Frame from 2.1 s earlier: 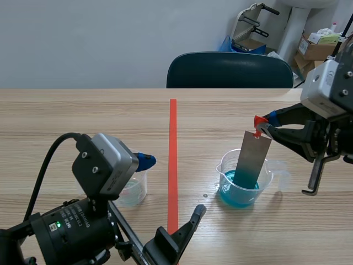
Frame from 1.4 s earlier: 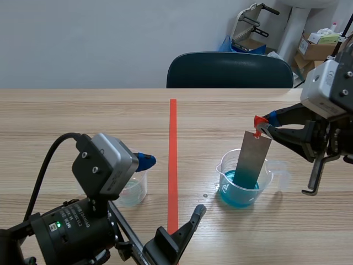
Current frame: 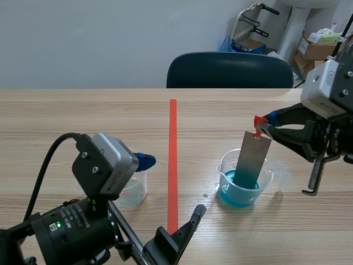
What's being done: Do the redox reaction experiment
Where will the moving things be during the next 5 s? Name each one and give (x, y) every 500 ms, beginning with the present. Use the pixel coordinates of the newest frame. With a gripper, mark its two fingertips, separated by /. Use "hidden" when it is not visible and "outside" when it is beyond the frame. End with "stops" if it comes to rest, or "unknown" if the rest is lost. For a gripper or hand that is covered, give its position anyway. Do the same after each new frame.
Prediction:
metal plate with red tape tab: (252, 158) (250, 150) (259, 126) (262, 113) (266, 100) stops
robot's right gripper: (263, 124)/(264, 123) (262, 113)/(263, 112) (277, 80)/(277, 79) (285, 44)/(286, 42) (284, 34)/(285, 32) (289, 32)/(290, 31) stops

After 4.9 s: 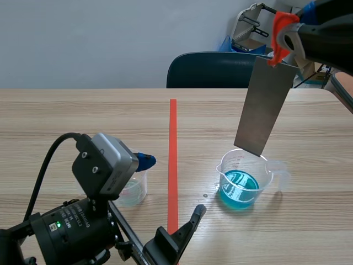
robot's left gripper: (154, 165)/(198, 206) (154, 165)/(198, 206) (154, 165)/(198, 206) (171, 174)/(183, 184) (210, 162)/(210, 162) (218, 147)/(218, 147) (217, 148)/(217, 148) (149, 172)/(149, 172) (75, 189)/(75, 189) (8, 191)/(63, 224) outside/(53, 212)

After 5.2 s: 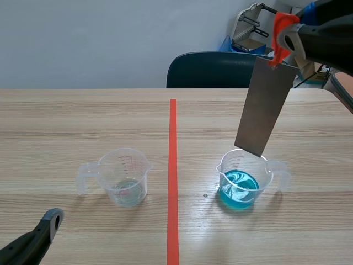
metal plate with red tape tab: (266, 98) (266, 98) (266, 98) (266, 98) (266, 98) (266, 98) (266, 98) (266, 98) (232, 92) (188, 91) (133, 98)
robot's right gripper: (289, 33)/(290, 32) (289, 33)/(290, 32) (289, 33)/(290, 32) (289, 33)/(290, 32) (289, 33)/(290, 32) (289, 33)/(290, 32) (289, 33)/(290, 32) (289, 33)/(290, 32) (264, 32)/(265, 31) (189, 21)/(189, 19) (116, 38)/(116, 37)

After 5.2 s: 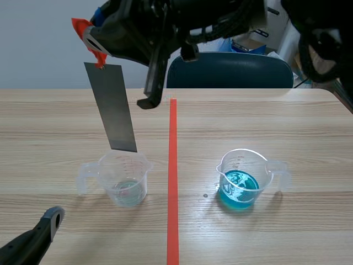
metal plate with red tape tab: (110, 101) (93, 106) (93, 106) (93, 106) (93, 106) (93, 106) (93, 106) (93, 106) (93, 106) (97, 108) (107, 116)
robot's right gripper: (95, 37)/(95, 36) (70, 41)/(71, 40) (70, 41)/(71, 40) (70, 41)/(71, 40) (70, 41)/(71, 40) (70, 41)/(71, 40) (70, 41)/(71, 40) (70, 41)/(71, 40) (70, 41)/(71, 40) (70, 41)/(70, 40) (89, 54)/(90, 53)

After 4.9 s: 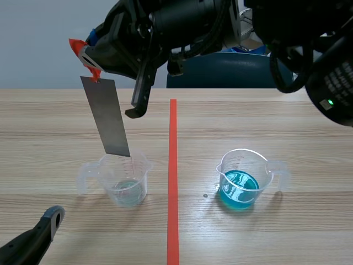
metal plate with red tape tab: (105, 111) (112, 139) (122, 156) (122, 156) (119, 160) (116, 170) stops
robot's right gripper: (87, 53)/(88, 52) (95, 88)/(95, 87) (105, 121)/(105, 119) (110, 122)/(111, 121) (105, 136)/(107, 122) (97, 160)/(106, 102) (93, 159)/(103, 101) stops

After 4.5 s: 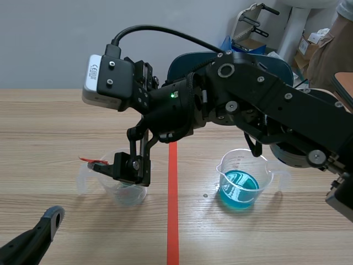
metal plate with red tape tab: (114, 172) (114, 172) (114, 172) (114, 172) (114, 176) (113, 181) (112, 187) stops
robot's left gripper: outside/(53, 209) outside/(53, 209) outside/(53, 209) outside/(53, 209) outside/(54, 209) (32, 136)/(88, 171) (10, 126)/(68, 160) stops
robot's right gripper: (93, 159)/(103, 101) (93, 159)/(103, 101) (93, 159)/(103, 101) (93, 159)/(103, 101) (94, 178)/(106, 120) (111, 222)/(121, 159) (161, 176)/(189, 115) (279, 103)/(318, 71) (283, 123)/(326, 82) (281, 127)/(325, 85) (281, 129)/(324, 87)

